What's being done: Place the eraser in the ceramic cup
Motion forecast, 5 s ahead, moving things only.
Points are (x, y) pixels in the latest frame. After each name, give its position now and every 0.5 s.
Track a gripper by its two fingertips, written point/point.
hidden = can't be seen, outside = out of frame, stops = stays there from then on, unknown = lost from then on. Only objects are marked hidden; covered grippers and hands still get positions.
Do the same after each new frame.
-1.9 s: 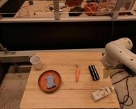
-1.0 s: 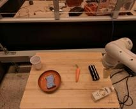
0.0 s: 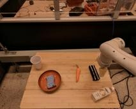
robot's right gripper: (102, 77)/(97, 62) (101, 76)/(95, 62) (100, 76)/(94, 62) (99, 76)/(92, 63) (99, 76)/(91, 64) (99, 77)/(90, 64) (99, 77)/(89, 65) (99, 77)/(88, 66) (100, 76)/(88, 66) (101, 76)/(88, 67) (101, 76)/(89, 68)

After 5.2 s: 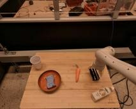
black and white striped eraser: (94, 73) (94, 73) (94, 73) (94, 73) (94, 73) (94, 73) (95, 73) (96, 72) (95, 68) (94, 65) (91, 61)
robot's right gripper: (102, 76)/(89, 69) (103, 77)/(90, 70) (104, 78)/(90, 72) (103, 78)/(90, 73) (103, 79)/(90, 74) (101, 79)/(91, 74) (99, 78)/(95, 76) (98, 76)/(97, 75) (98, 72)/(97, 72) (95, 68)/(94, 68) (92, 64)/(91, 64)

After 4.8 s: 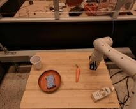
black and white striped eraser: (93, 63) (89, 59) (84, 56) (78, 54) (74, 53) (67, 51) (60, 51) (52, 51) (46, 51) (43, 52) (41, 53)
robot's right gripper: (93, 66)/(92, 65) (89, 61)/(88, 61) (85, 59)/(84, 59) (79, 57)/(79, 57) (75, 55)/(74, 55) (68, 53)/(68, 53) (62, 52)/(61, 53) (54, 52)/(53, 52) (48, 53)/(47, 53) (46, 53)/(45, 54) (44, 55)/(43, 55)

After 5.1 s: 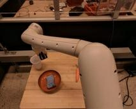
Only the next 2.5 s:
black and white striped eraser: (41, 54) (40, 55) (39, 55) (39, 56) stops
robot's right gripper: (44, 55)/(43, 55) (43, 56)/(42, 56) (42, 56)/(41, 56) (42, 57)/(41, 57) (42, 57)/(41, 57) (43, 57)/(40, 58)

